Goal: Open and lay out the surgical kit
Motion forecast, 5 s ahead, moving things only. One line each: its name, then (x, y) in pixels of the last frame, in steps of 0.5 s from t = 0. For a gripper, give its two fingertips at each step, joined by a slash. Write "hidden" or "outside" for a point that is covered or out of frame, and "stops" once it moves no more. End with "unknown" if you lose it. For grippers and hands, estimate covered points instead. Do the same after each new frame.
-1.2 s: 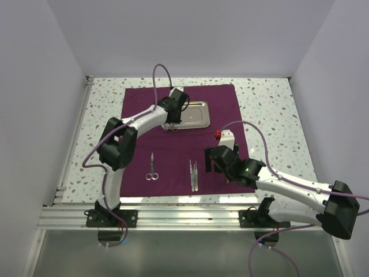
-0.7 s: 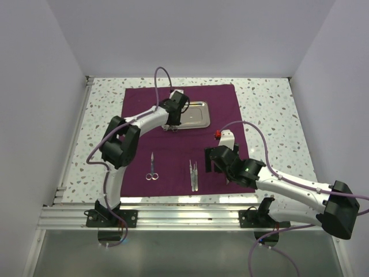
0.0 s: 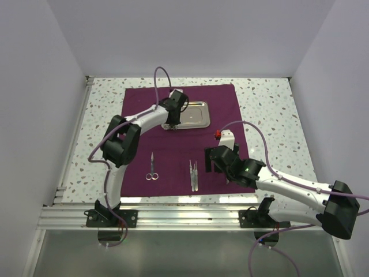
thin steel ring-handled forceps: (172, 119) (171, 126) (164, 153) (158, 168) stops
steel surgical scissors: (172, 118) (172, 118) (172, 118) (172, 118) (172, 118) (172, 118) (172, 118) (171, 117) (170, 116) (168, 114) (162, 130)
robot's left gripper: (171, 122)/(173, 122) (169, 117)/(172, 117) (159, 157)/(162, 158) (148, 166)/(158, 166) (160, 133)/(175, 132) (167, 118)/(179, 119) (168, 110)/(176, 111) (170, 104)/(173, 105) (171, 104)/(172, 104) (169, 98)/(169, 98) (166, 110)/(166, 110)

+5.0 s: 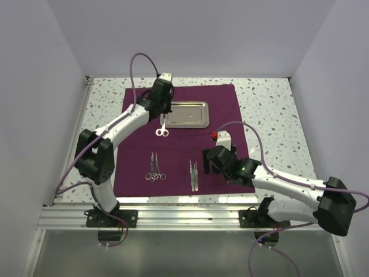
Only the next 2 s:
steel surgical scissors: (163, 126) (154, 168) (149, 178) stops
robot's left gripper: (166, 107)/(166, 107) (155, 149)/(155, 149) (144, 155)/(156, 154) (140, 145)/(155, 144) (140, 148)/(154, 148)
robot's right gripper: (206, 163)/(223, 160) (205, 163)/(223, 159) (206, 163)/(223, 160) (211, 158)/(230, 154) (217, 155)/(235, 149)

